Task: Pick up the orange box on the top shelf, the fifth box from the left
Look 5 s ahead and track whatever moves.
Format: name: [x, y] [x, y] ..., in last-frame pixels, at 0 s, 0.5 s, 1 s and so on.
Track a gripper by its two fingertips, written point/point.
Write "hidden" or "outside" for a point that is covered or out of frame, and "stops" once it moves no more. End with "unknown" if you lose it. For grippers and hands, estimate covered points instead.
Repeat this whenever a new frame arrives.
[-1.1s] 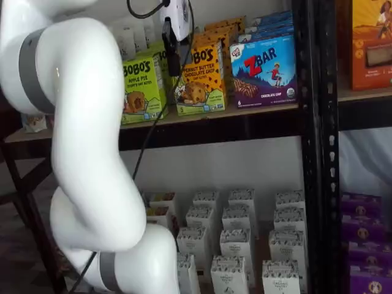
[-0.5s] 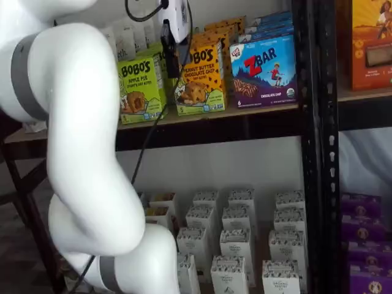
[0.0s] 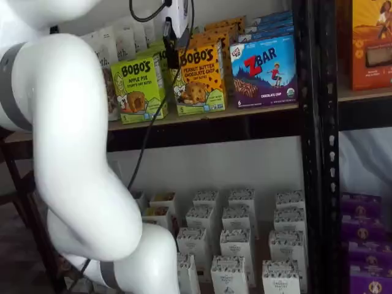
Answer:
gripper: [175, 66]/[185, 46] [184, 60]/[193, 38] [191, 57]/[199, 35] [195, 62]/[202, 46] [204, 65]/[210, 50] [207, 66]/[213, 54] [203, 66]/[210, 55] [201, 65]/[208, 54] stops

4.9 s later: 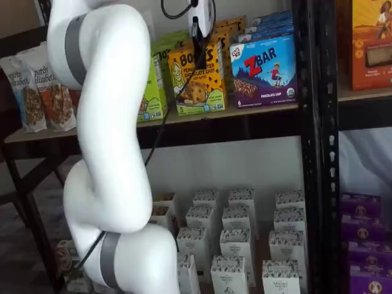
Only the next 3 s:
orange Bobo's box: [198, 78] [198, 78] [198, 78] [198, 78] [195, 76] [188, 75] [182, 77]
gripper: [202, 65]/[207, 56] [202, 66]/[208, 57] [202, 66]/[207, 58] [203, 66]/[206, 60] [201, 64]/[205, 59] [193, 61]/[197, 56] [184, 66]/[188, 61]

